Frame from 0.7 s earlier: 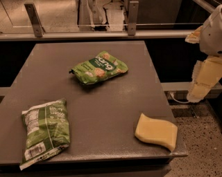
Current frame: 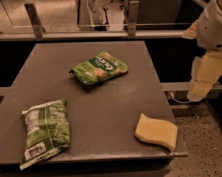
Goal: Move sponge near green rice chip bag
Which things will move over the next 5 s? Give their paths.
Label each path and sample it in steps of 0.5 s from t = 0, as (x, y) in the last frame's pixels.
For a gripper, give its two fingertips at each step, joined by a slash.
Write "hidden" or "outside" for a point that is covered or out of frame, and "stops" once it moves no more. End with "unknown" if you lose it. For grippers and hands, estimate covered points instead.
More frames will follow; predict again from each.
robot gripper with yellow fingers: (193, 99)/(184, 36) (193, 100)/(183, 33) (192, 101)/(182, 30) (191, 136)/(190, 71) (187, 152)/(187, 89) (182, 154)/(181, 90) (173, 161)/(171, 95) (163, 168)/(160, 100) (155, 168)/(156, 102) (152, 153)/(153, 112) (150, 146)/(151, 118)

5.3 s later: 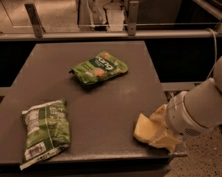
yellow sponge: (155, 132) (147, 119) (138, 107) (127, 94) (116, 80) (110, 72) (108, 72) (112, 76) (115, 80) stops
robot gripper with yellow fingers: (151, 143)/(151, 118) (142, 130)/(142, 105) (134, 117)/(133, 92) (123, 104)/(122, 80) (112, 88)/(112, 67) (106, 80)/(107, 61) (105, 79)/(106, 60) (106, 85)/(108, 53) (107, 91)/(110, 45) (119, 89)/(120, 41) (130, 86)/(130, 37)

